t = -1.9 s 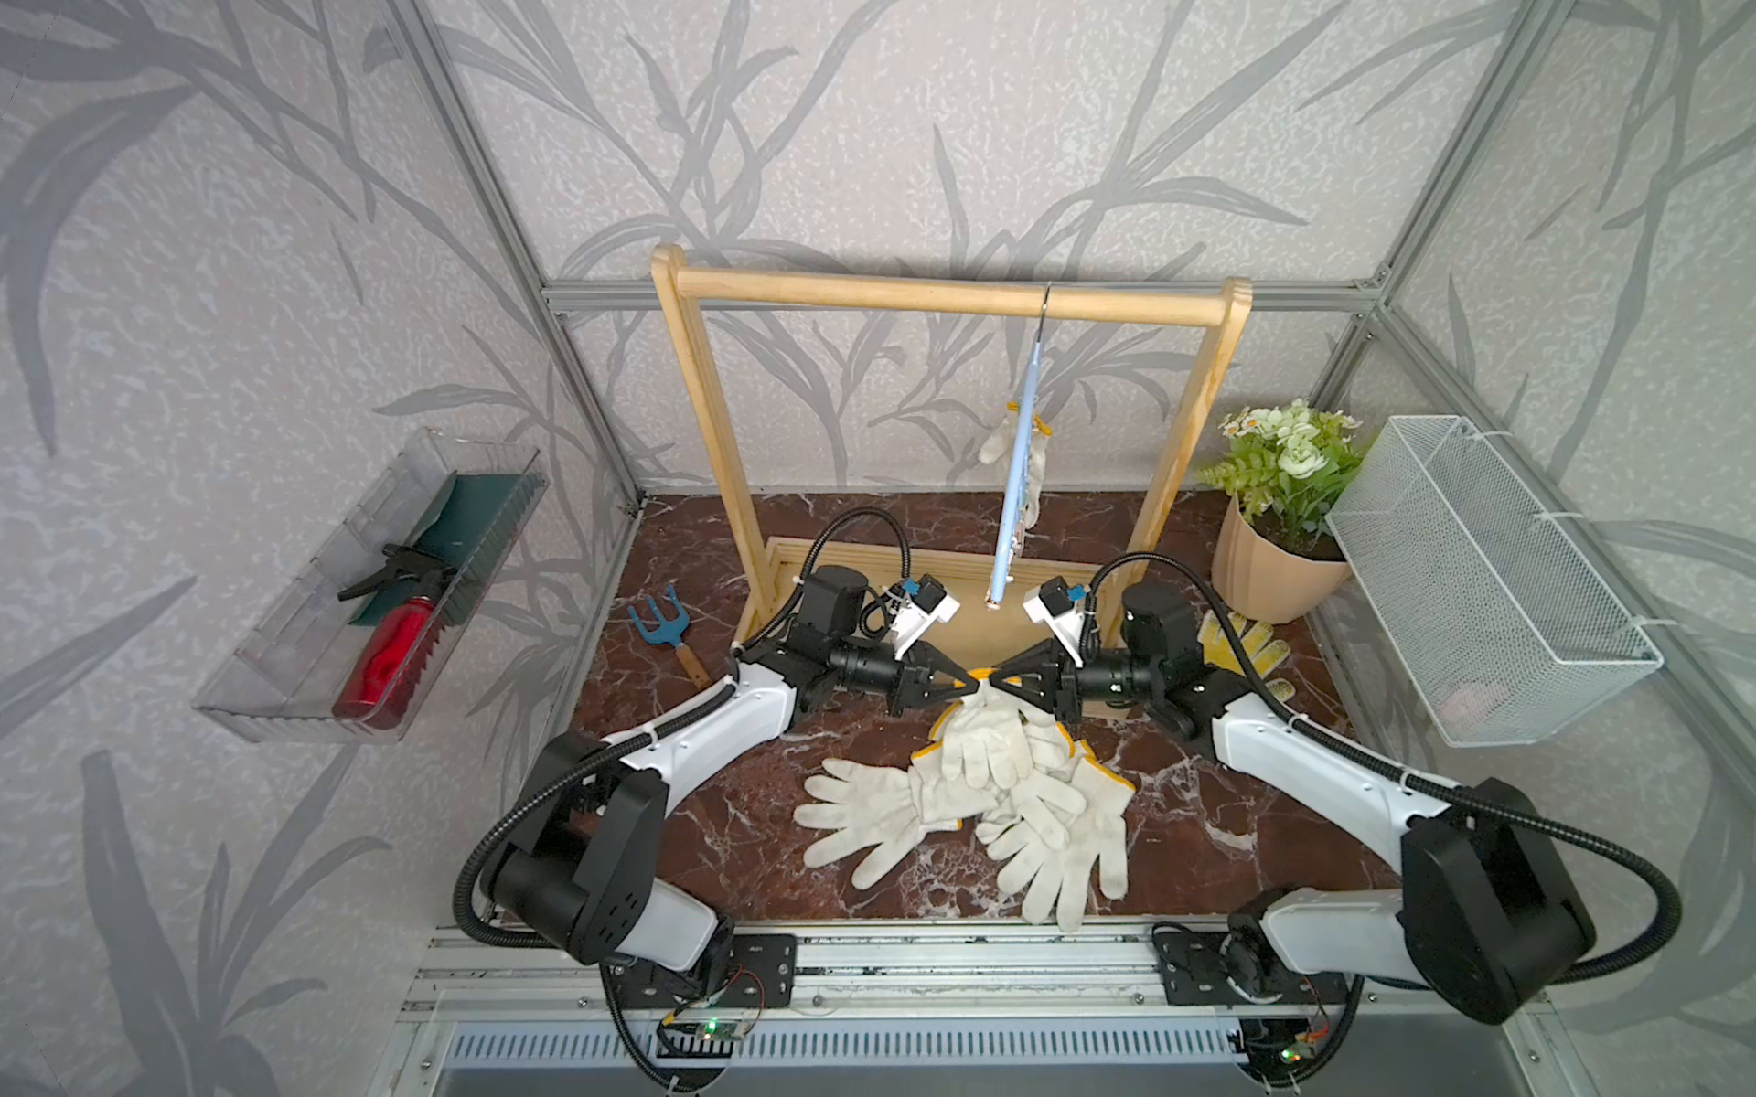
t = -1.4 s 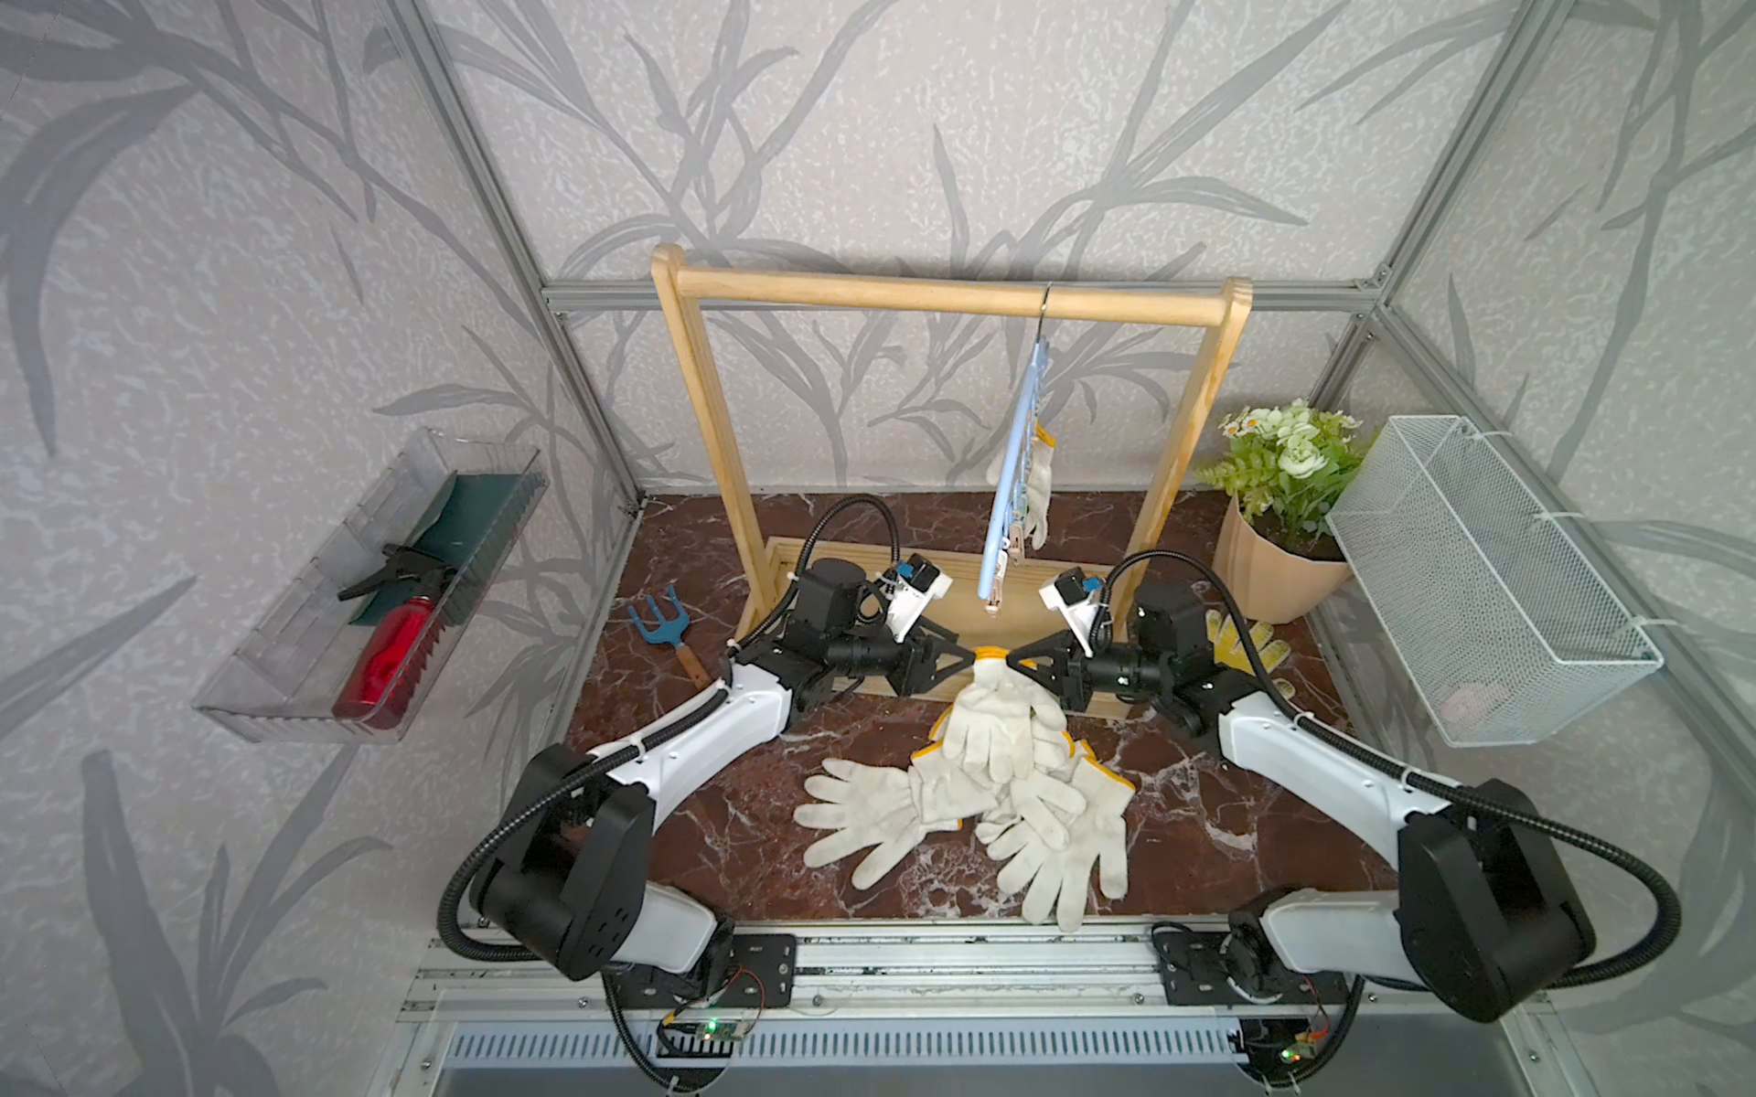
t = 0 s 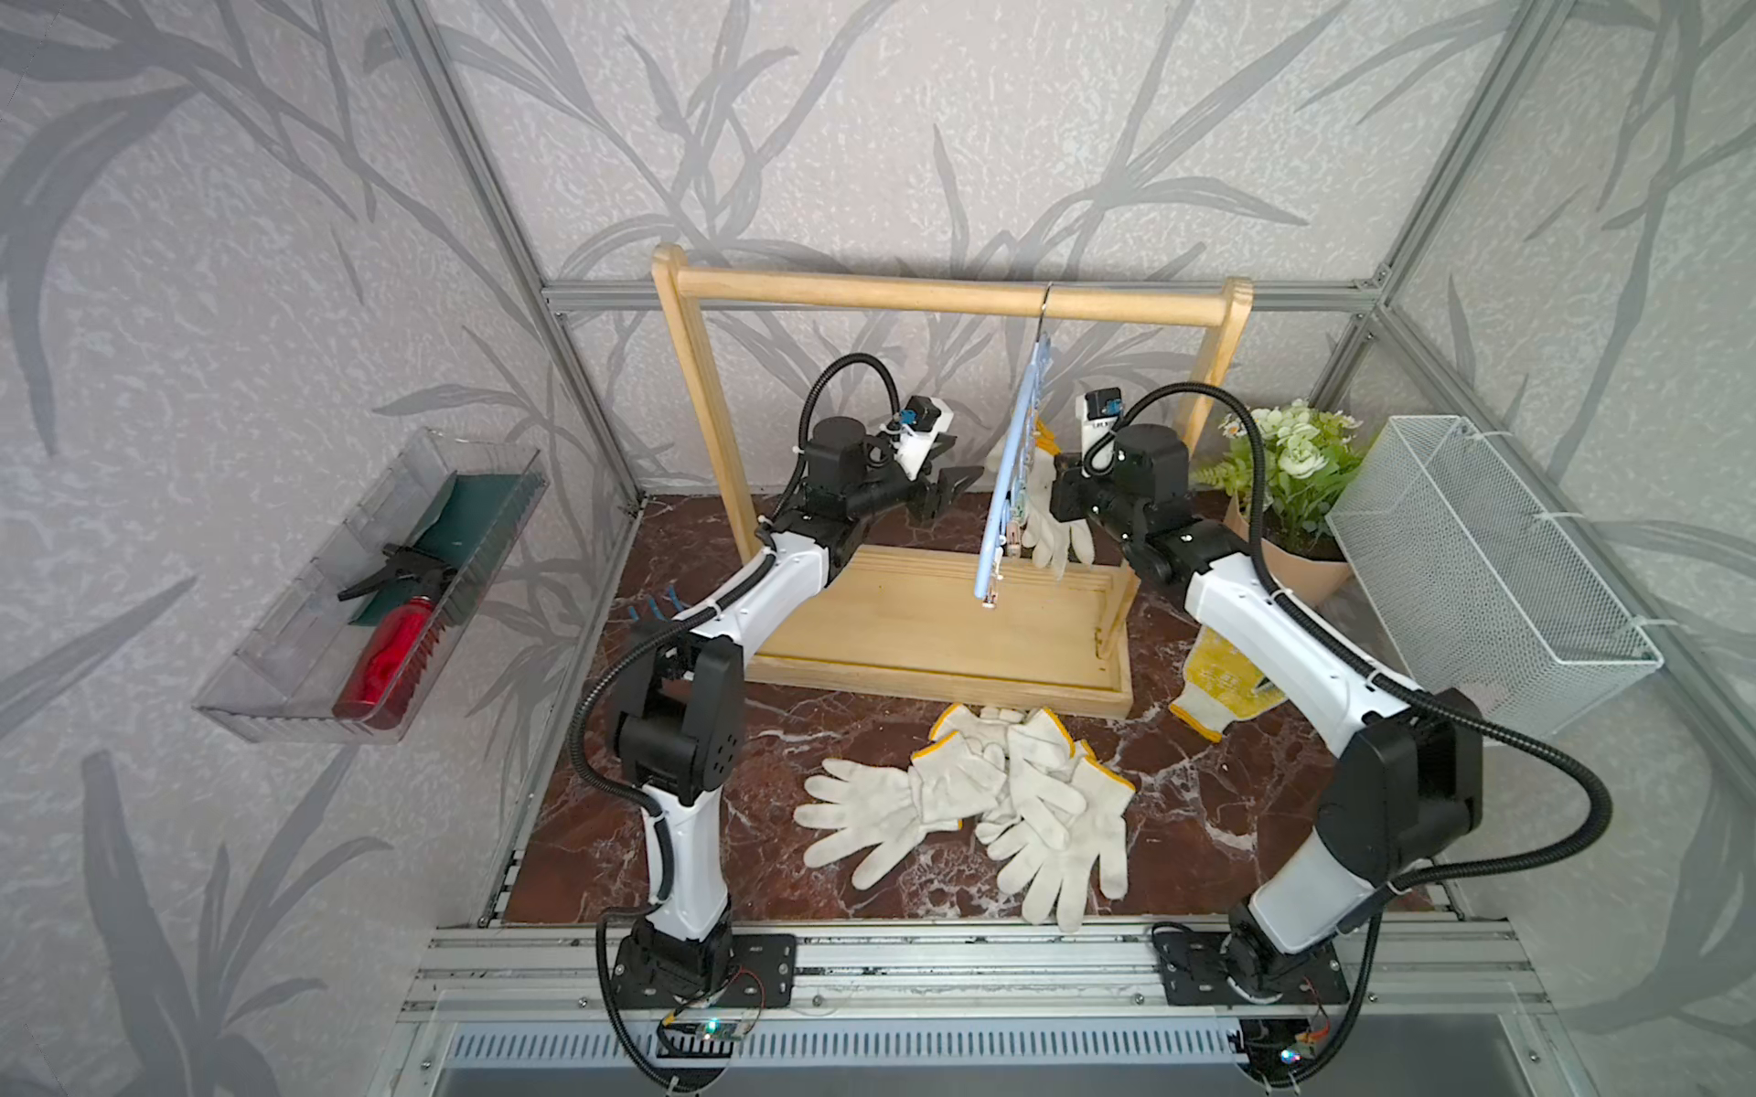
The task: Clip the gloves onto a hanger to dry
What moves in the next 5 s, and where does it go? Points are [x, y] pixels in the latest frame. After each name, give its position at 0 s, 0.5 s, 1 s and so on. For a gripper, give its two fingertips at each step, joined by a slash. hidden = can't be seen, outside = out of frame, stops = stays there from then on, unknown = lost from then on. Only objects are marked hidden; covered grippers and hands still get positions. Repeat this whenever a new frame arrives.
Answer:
white glove with yellow cuff: [1048, 505] [1035, 503] [1023, 501] [1011, 498] [1001, 493] stops
white glove with yellow cuff: [1021, 480] [1009, 476] [997, 472] [986, 469] stops
light blue clip hanger: [1015, 463] [1028, 461] [1041, 458] stops
robot's right gripper: [1060, 458]/[1063, 457] [1049, 448]/[1052, 448] [1042, 445]/[1045, 445] [1028, 429]/[1031, 428] [1014, 422]/[1017, 421] [1005, 425]/[1007, 425] stops

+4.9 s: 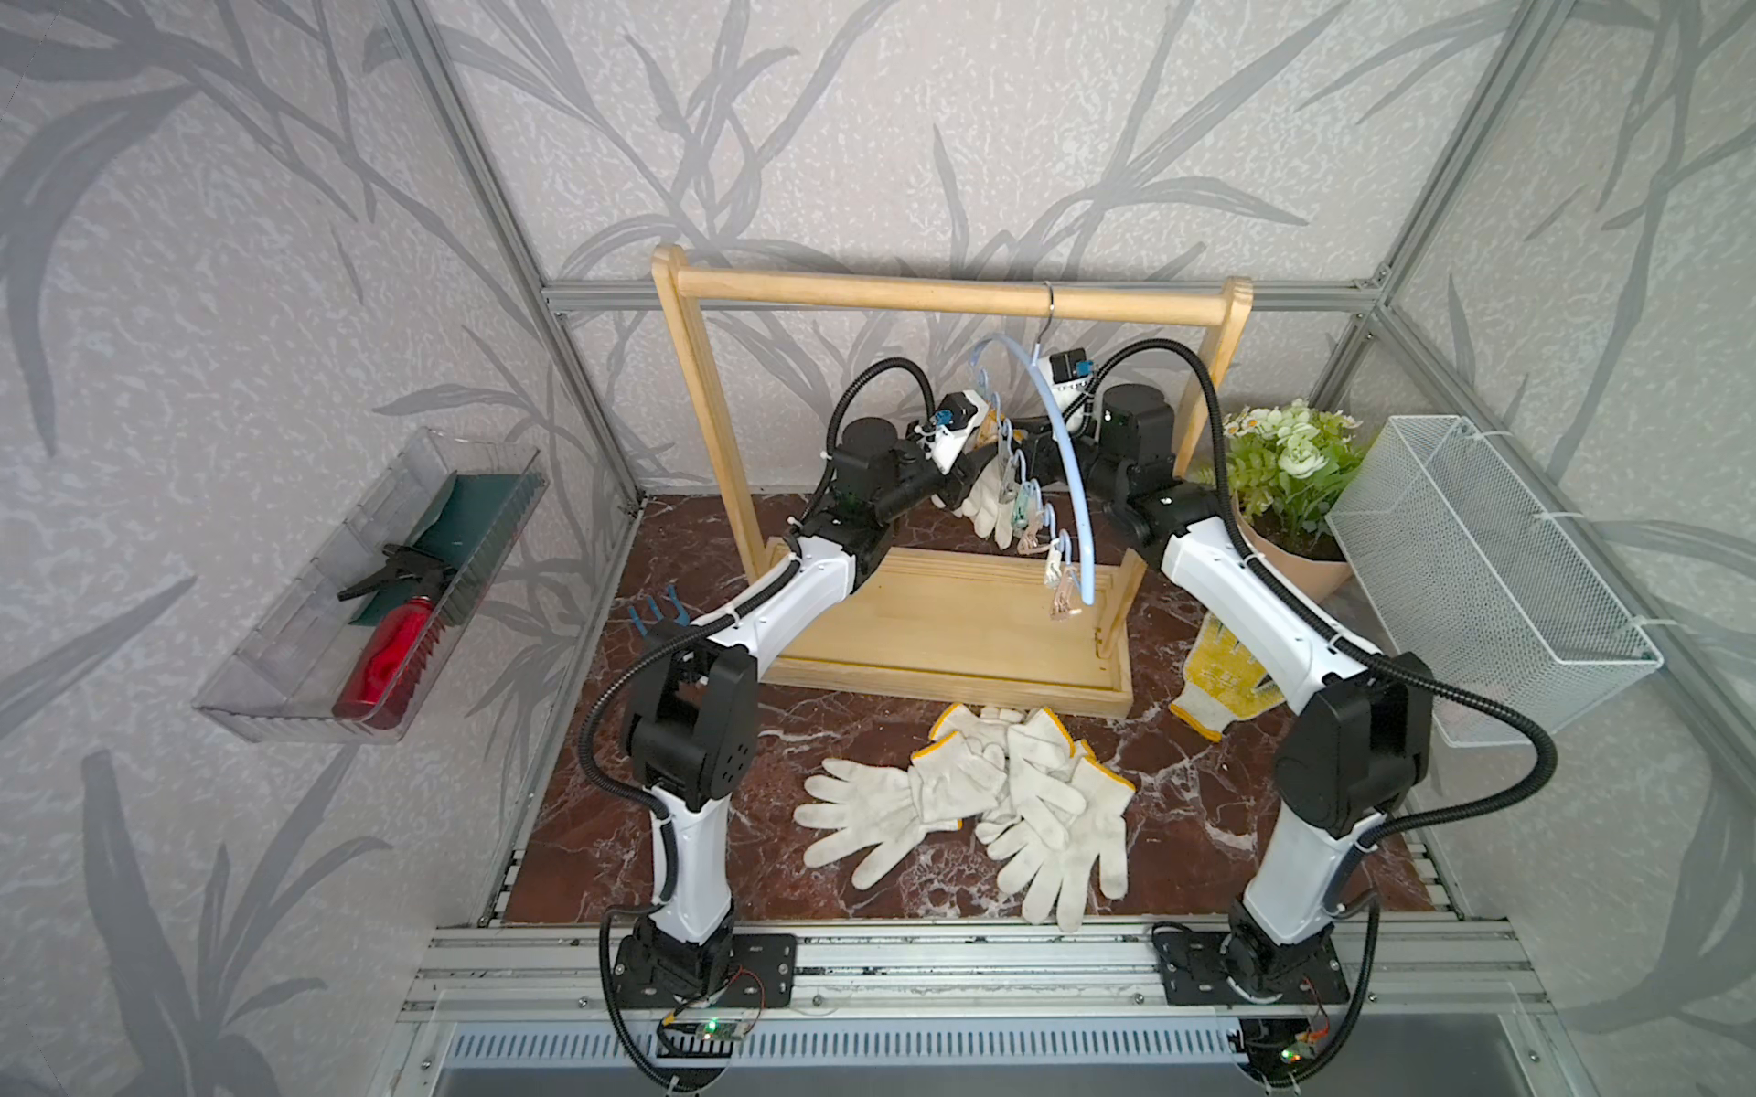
white glove with yellow cuff: [996, 491] [996, 491] [997, 495] [999, 498] [1001, 496] [1002, 496] [1004, 496] [1004, 496] [1002, 499] [997, 508] [987, 527]
white glove with yellow cuff: [982, 469] [984, 469] [974, 470] [961, 472] [958, 472] [955, 474] [955, 475] [955, 477] [955, 479] [955, 484] [938, 487]
robot's left gripper: [986, 421]/[1004, 442] [990, 426]/[1003, 441] [992, 420]/[1002, 431] [992, 419]/[1001, 429] [991, 425]/[1000, 435] [990, 423]/[1004, 437] [989, 424]/[1010, 445] [990, 423]/[1010, 443] [994, 428]/[1002, 436] [984, 429]/[990, 434] [964, 430]/[968, 435]
robot's right gripper: [1001, 425]/[1003, 425] [1003, 427]/[1006, 426] [1010, 445]/[1013, 444] [1009, 456]/[1011, 455] [1013, 440]/[1015, 439] [1011, 438]/[1014, 438] [1013, 436]/[1015, 436] [1013, 436]/[1015, 435] [1012, 439]/[1015, 438] [1013, 450]/[1015, 449] [999, 477]/[1001, 476]

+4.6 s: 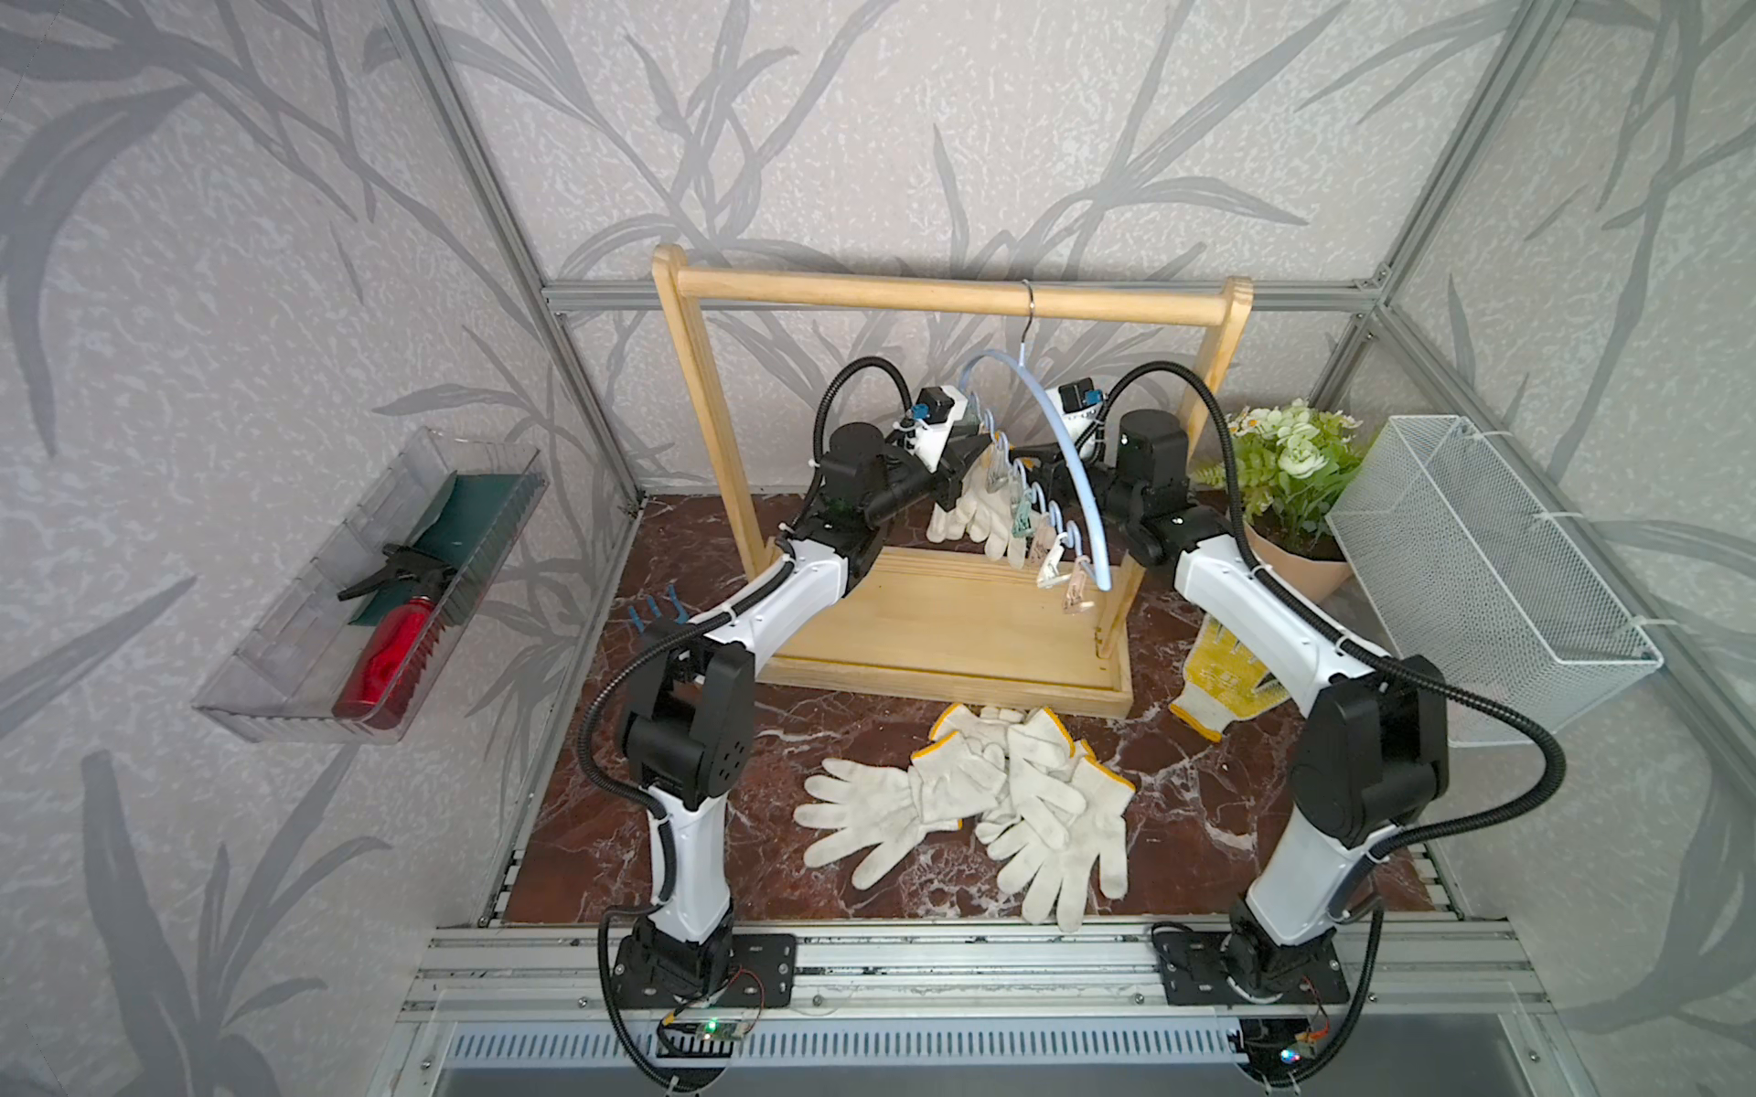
white glove with yellow cuff: [996, 510] [985, 531] [969, 550] [956, 555] [948, 552] [945, 549] [944, 547] [955, 537] [973, 496] [989, 490] [1004, 497]
white glove with yellow cuff: [955, 485] [934, 488] [926, 492] [908, 499] [913, 502] [923, 500] [919, 497] [931, 495] [943, 468] [964, 466] [989, 472]
robot's left gripper: [980, 429]/[986, 434] [964, 433]/[968, 438] [966, 451]/[969, 456] [955, 455]/[957, 460] [956, 461]/[957, 466] [957, 463]/[958, 467] [955, 462]/[956, 464] [945, 458]/[955, 479] [900, 470]/[925, 490] [858, 516]/[889, 534] [868, 582]/[900, 602]
robot's right gripper: [1012, 453]/[1014, 452] [993, 478]/[995, 477] [969, 504]/[971, 502] [962, 506]/[963, 504] [959, 504]/[960, 503] [958, 499]/[958, 497] [957, 492]/[958, 490] [961, 504]/[965, 496] [998, 538]/[1020, 522] [1025, 610]/[1053, 593] [1045, 719]/[1071, 707]

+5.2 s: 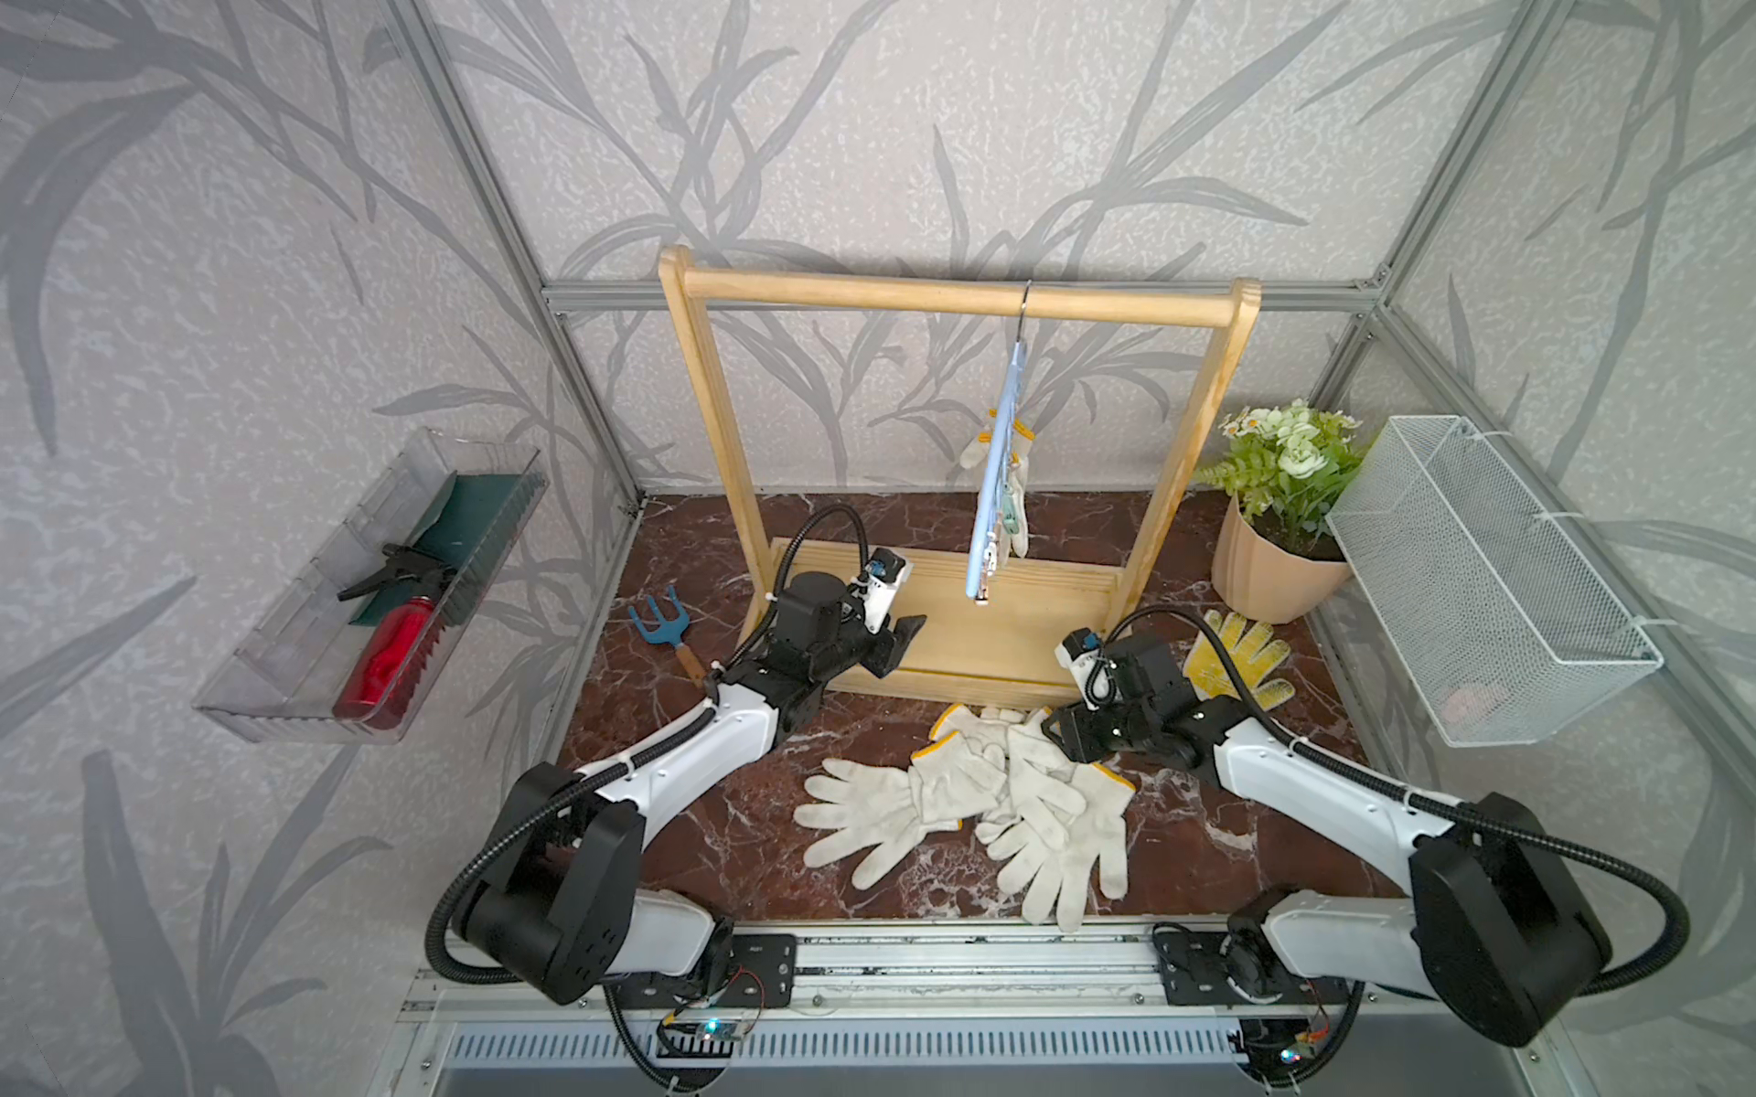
white glove with yellow cuff: [1034, 779] [1032, 778] [1012, 771] [969, 754] [971, 766] [971, 765] [969, 762] [966, 751] [959, 732] [955, 723] [959, 718]
white glove with yellow cuff: [999, 474] [1024, 487] [1036, 491] [1038, 493] [1030, 489] [1034, 491] [1023, 488] [1023, 488] [1016, 486] [1011, 482] [1001, 479]
robot's left gripper: [889, 596]/[920, 619] [891, 621]/[922, 644] [882, 624]/[914, 646] [868, 624]/[902, 644] [933, 671]/[953, 699] [955, 698]/[966, 718] [964, 701]/[965, 702] [954, 700]/[954, 702] [943, 674]/[944, 676] stops
robot's right gripper: [1043, 730]/[1068, 720] [1035, 744]/[1061, 735] [1011, 717]/[1014, 715] [964, 716]/[966, 714] [977, 726]/[979, 724] [970, 721]/[972, 718] [963, 723]/[972, 707] [962, 716]/[970, 690] [961, 701]/[961, 685] [969, 700]/[970, 689] [966, 679]/[968, 668]

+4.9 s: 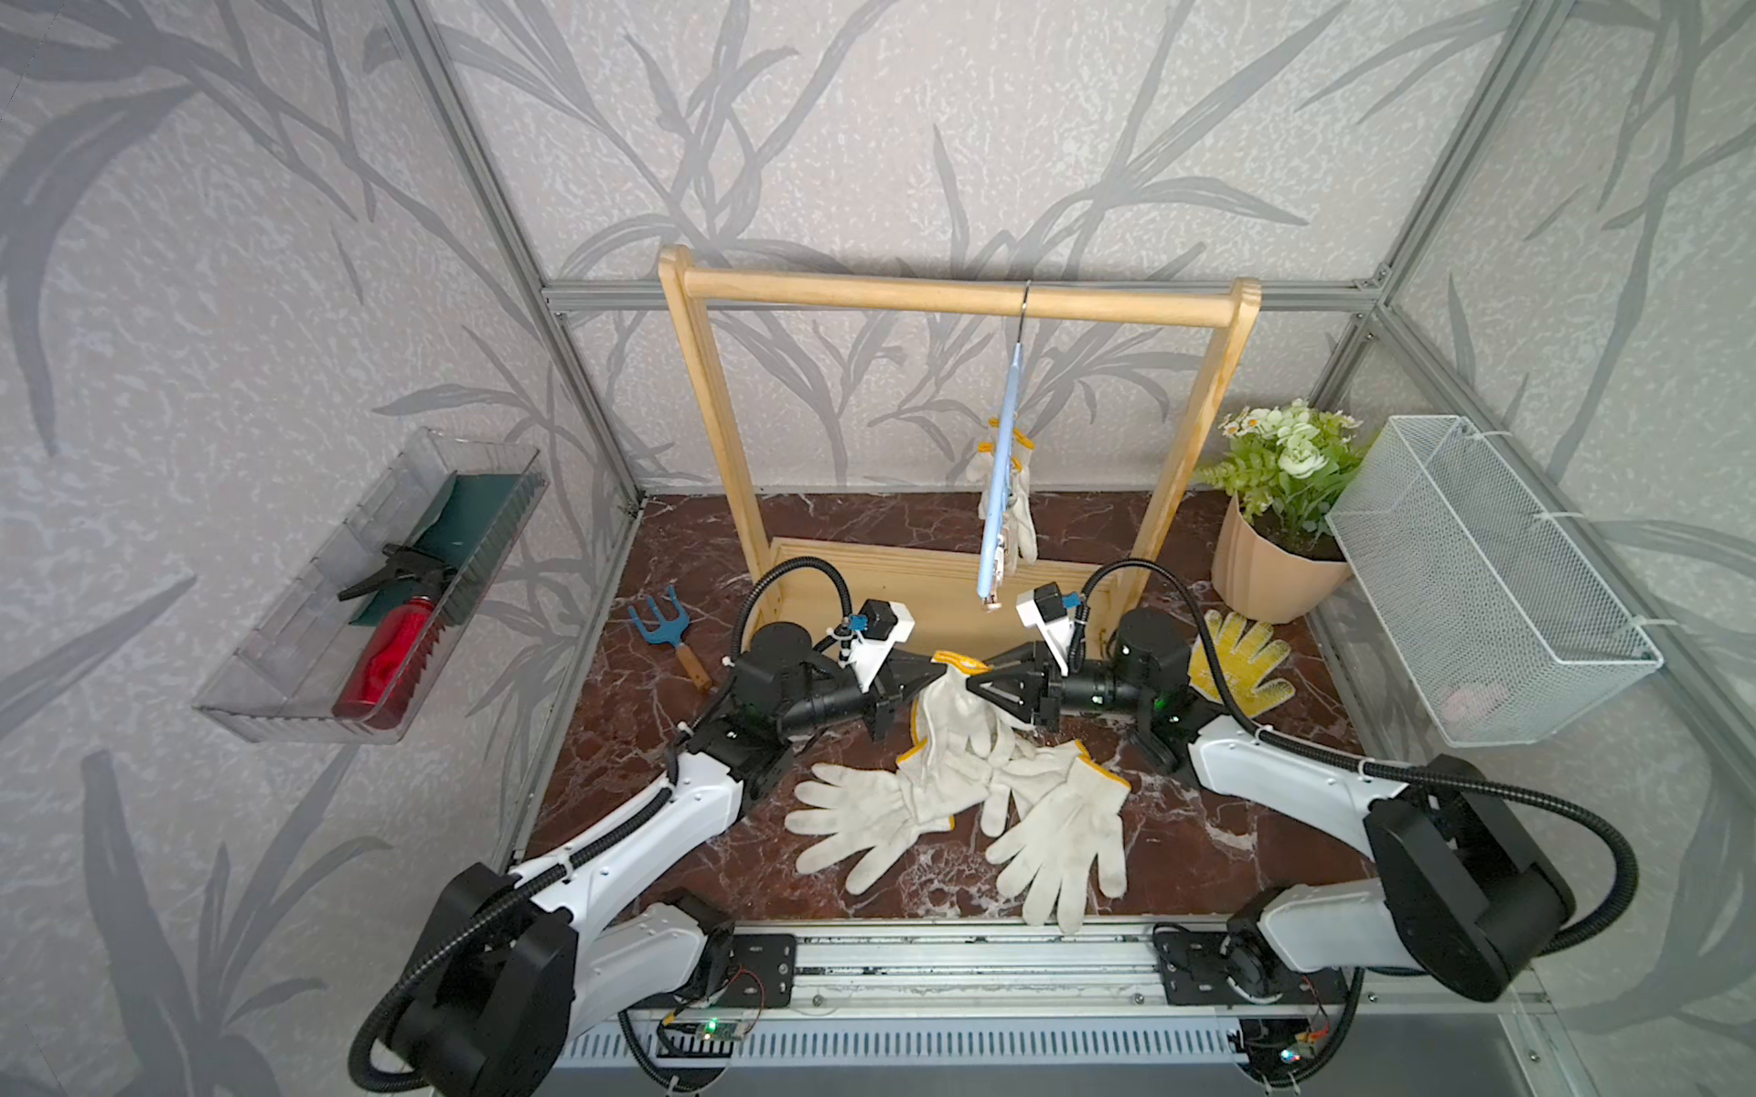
white glove with yellow cuff: [1013, 507] [999, 503] stops
white glove with yellow cuff: [958, 719] [964, 714] [988, 683] [1007, 647] [1010, 625] [1013, 625] [1015, 628] stops
white glove with yellow cuff: [1004, 480] [987, 476] stops
robot's left gripper: [942, 666]/[943, 667] [941, 662]/[942, 664] [920, 594]/[938, 616] [930, 485]/[945, 505] [950, 471]/[964, 490] [972, 467]/[985, 483] [987, 463]/[1004, 484] [997, 453]/[1015, 475] stops
robot's right gripper: [967, 683]/[969, 672] [970, 668]/[970, 666] [1004, 640]/[1005, 638] [1023, 586]/[1025, 585] [1021, 571]/[1023, 570] [1022, 572]/[1024, 571] [1023, 575]/[1025, 574] stops

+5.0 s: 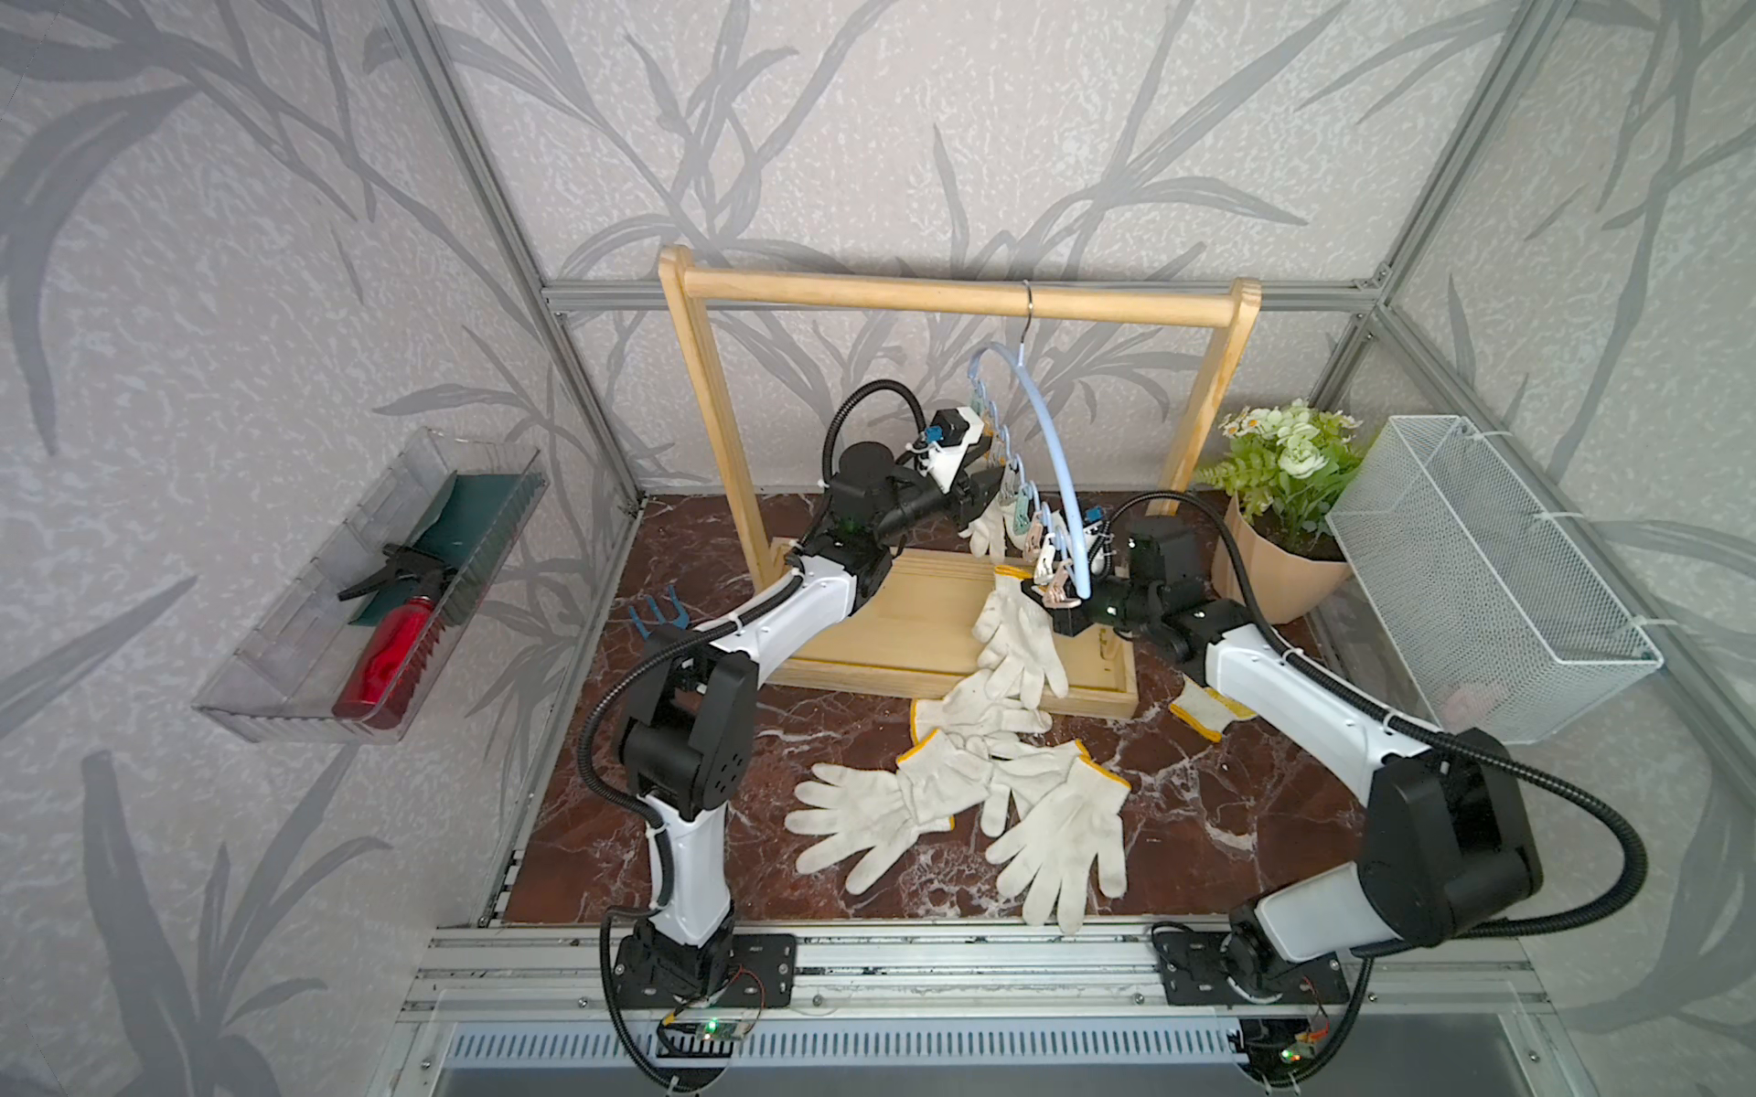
white glove with yellow cuff: [991, 496] [988, 499] [983, 499] [965, 497] [940, 498] [924, 501] [922, 502] [923, 504] [924, 506] [931, 507] [942, 506]
white glove with yellow cuff: [1018, 639] [1018, 639] [1014, 635] [993, 579] [977, 565] [969, 557] [965, 559] [963, 560] [963, 556] [968, 550] [977, 543]
white glove with yellow cuff: [979, 474] [973, 477] [963, 479] [945, 480] [921, 487] [905, 497] [903, 499] [905, 501] [909, 504] [916, 501] [923, 495]
robot's right gripper: [1024, 586]/[1026, 585] [1024, 589]/[1026, 588] [1021, 587]/[1023, 585] [997, 538]/[998, 536] [984, 521]/[985, 519] [985, 516]/[986, 514] [978, 520]/[978, 517] [974, 525]/[975, 523] [974, 517]/[975, 514] [981, 505]/[982, 503] [982, 502]/[983, 500]

